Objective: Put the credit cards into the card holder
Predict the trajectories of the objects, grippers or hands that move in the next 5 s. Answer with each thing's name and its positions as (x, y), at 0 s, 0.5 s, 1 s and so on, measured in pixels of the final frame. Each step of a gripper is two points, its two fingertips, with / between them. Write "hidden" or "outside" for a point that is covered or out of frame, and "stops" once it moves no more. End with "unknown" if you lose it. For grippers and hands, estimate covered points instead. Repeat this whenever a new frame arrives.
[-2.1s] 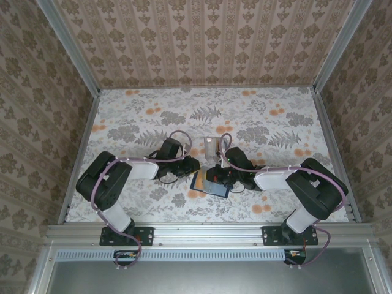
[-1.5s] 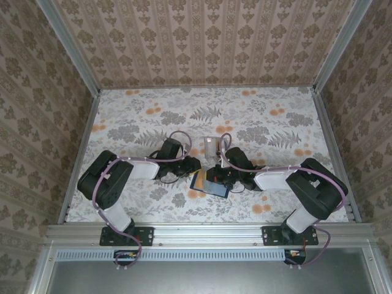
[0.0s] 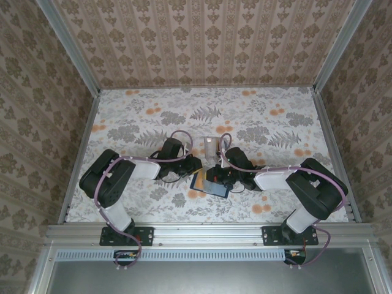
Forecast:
dark blue card holder: (211, 184) (211, 184) (211, 184) (211, 184) (212, 184) (213, 185) (219, 188) stops
robot's left gripper: (201, 168)/(203, 167) (202, 169)/(203, 168) (204, 168)/(204, 168) (203, 168)/(203, 168) (203, 168)/(203, 168) (202, 170)/(202, 170) (197, 170)/(200, 168) (196, 168)/(200, 168) (192, 167)/(198, 168) (188, 162)/(195, 163) (144, 153)/(163, 145)
robot's right gripper: (205, 176)/(205, 176) (205, 177)/(205, 177) (207, 177)/(207, 177) (209, 179)/(209, 179) (211, 178)/(211, 178) (217, 181)/(218, 182) (232, 187)/(237, 189) (235, 186)/(242, 187) (225, 189)/(233, 189) (227, 169)/(240, 169) (214, 145)/(235, 143)

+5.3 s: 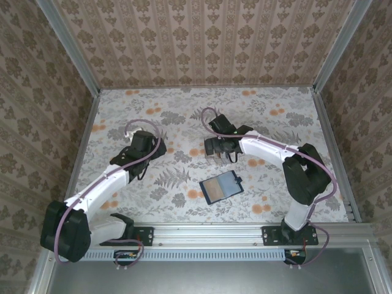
dark blue card holder: (221, 187) (221, 187) (221, 187) (221, 187) (221, 187) (221, 187) (219, 187) (214, 186) (208, 184) stops
clear plastic card box: (218, 150) (221, 150) (224, 150) (228, 150) (233, 150) stops
orange credit card: (218, 149) hidden hidden hidden hidden (231, 164) (227, 176) (220, 184) (215, 183) stops
robot's left gripper: (138, 152)/(158, 144) (142, 151)/(162, 144) (145, 150)/(165, 143) (146, 150)/(166, 143) (149, 147)/(171, 143) (176, 157)/(195, 162) (195, 177)/(207, 194) (191, 173)/(203, 189) (159, 166)/(179, 172) (175, 175)/(191, 186) (172, 175)/(190, 183)
robot's right gripper: (211, 148)/(232, 144) (215, 147)/(236, 142) (221, 144)/(240, 139) (228, 143)/(237, 140) (231, 143)/(232, 143) (231, 148)/(232, 148) (230, 179)/(230, 179) (223, 179)/(223, 179) (219, 180)/(220, 180) stops

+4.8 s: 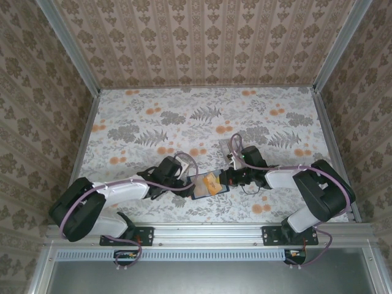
dark blue card holder: (208, 184) (208, 184) (208, 184) (208, 184) (204, 184) (202, 185) (203, 184) (204, 182) (204, 181) stops
orange credit card: (213, 183) (214, 183) (214, 183) (214, 185) (210, 184) (207, 184) (205, 183) (204, 181) (203, 179) stops
robot's left gripper: (174, 176)/(190, 186) (170, 173)/(188, 180) (169, 173)/(188, 178) (169, 173)/(188, 177) (170, 178)/(187, 177) (181, 189)/(194, 183) (182, 185)/(189, 181) (178, 185)/(183, 183) (179, 184)/(183, 183) stops
robot's right gripper: (217, 181)/(217, 181) (218, 180)/(218, 180) (219, 180)/(219, 181) (219, 182)/(219, 182) (214, 182)/(214, 182) (210, 182)/(210, 182) (206, 180)/(206, 180) (207, 178)/(208, 178) (208, 177)/(208, 177) (208, 174)/(208, 174) (207, 177)/(209, 178)

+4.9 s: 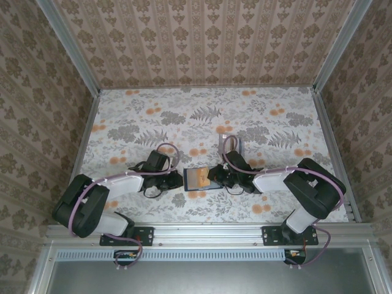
orange credit card: (203, 177) (198, 177) (194, 176) stops
robot's left gripper: (181, 184)/(182, 183) (183, 183)/(183, 183) (183, 183)/(183, 183) (183, 183)/(183, 183) (183, 182)/(183, 182) (177, 175)/(180, 175) (175, 173)/(179, 172) (176, 173)/(180, 173) (176, 175)/(181, 174) (178, 173)/(183, 172) (180, 168)/(185, 167)
robot's right gripper: (208, 176)/(209, 177) (203, 174)/(203, 175) (199, 173)/(200, 173) (198, 177)/(199, 178) (198, 177)/(203, 178) (210, 175)/(217, 175) (215, 180)/(221, 180) (214, 180)/(218, 180) (207, 178)/(209, 178) (202, 179)/(205, 179) (199, 180)/(201, 180)

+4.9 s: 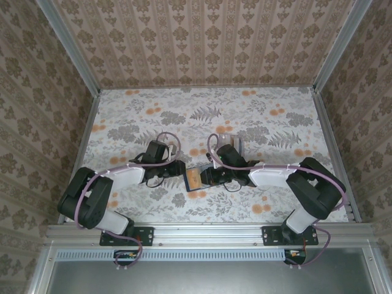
robot's left gripper: (180, 170)/(185, 169) (189, 164)/(195, 162) (196, 163)/(198, 162) (196, 164)/(198, 163) (196, 164)/(197, 164) (193, 164)/(196, 163) (191, 165)/(197, 163) (191, 164)/(196, 162) (192, 163)/(195, 161) (194, 165)/(195, 164) (196, 164)/(196, 163)
robot's right gripper: (200, 179)/(201, 179) (198, 180)/(199, 180) (198, 181)/(201, 181) (205, 177)/(211, 177) (209, 176)/(210, 176) (203, 178)/(206, 178) (199, 174)/(204, 175) (195, 174)/(198, 174) stops

